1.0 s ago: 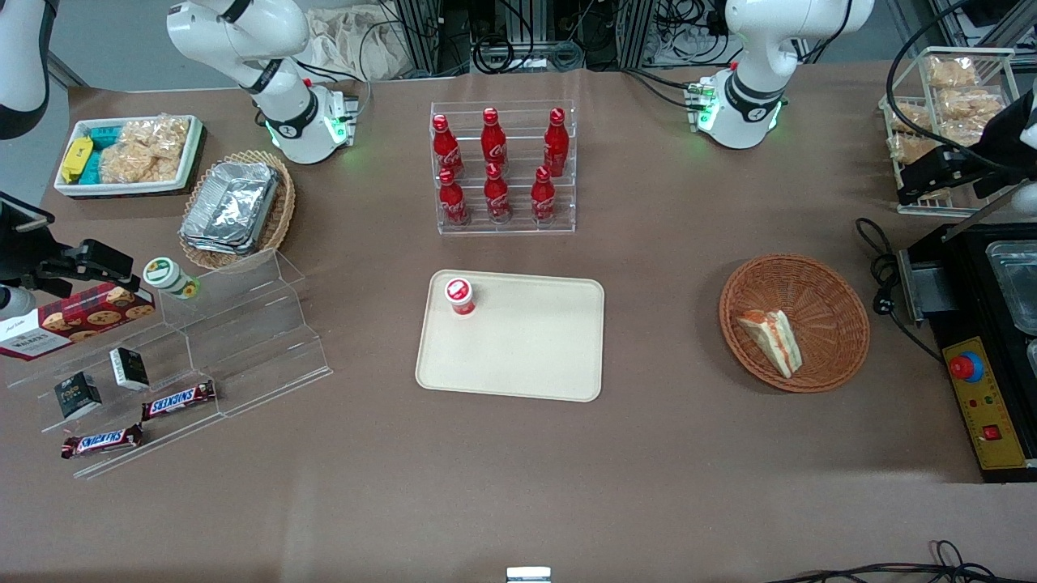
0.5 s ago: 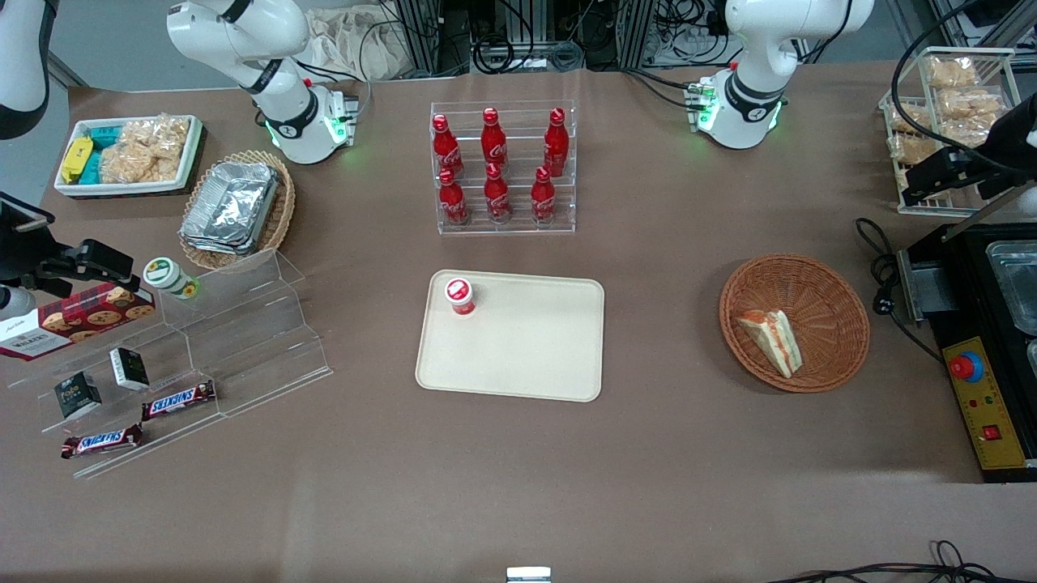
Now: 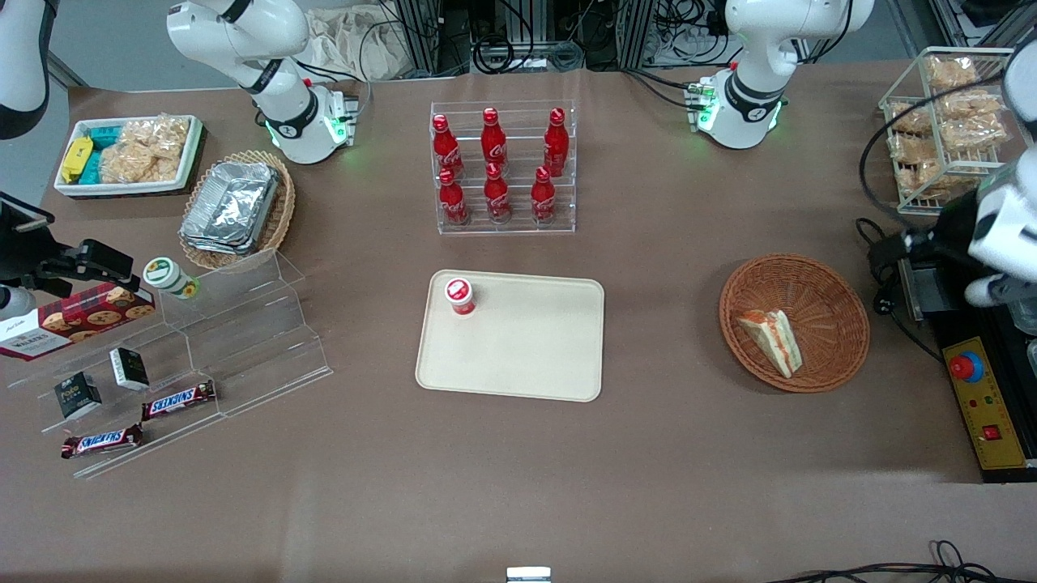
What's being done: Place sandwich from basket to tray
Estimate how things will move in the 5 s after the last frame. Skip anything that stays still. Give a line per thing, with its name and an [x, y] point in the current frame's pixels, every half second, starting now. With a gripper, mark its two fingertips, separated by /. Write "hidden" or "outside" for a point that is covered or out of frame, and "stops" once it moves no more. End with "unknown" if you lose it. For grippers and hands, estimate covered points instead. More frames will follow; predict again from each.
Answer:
wrapped triangular sandwich: [773, 340] [773, 340] [773, 340] [773, 340] [804, 343] [816, 276] [729, 263] [628, 312] [578, 335] [567, 338] [565, 338]
gripper: [877, 268]/[935, 255] [792, 345]/[835, 320] [759, 344]/[795, 322] [765, 342]/[787, 328] [799, 340]/[809, 333] [812, 269]/[826, 262] [713, 218]/[724, 215] [607, 281]/[616, 278] [568, 330]/[576, 328] [557, 335]/[571, 331] [564, 359]/[608, 336]

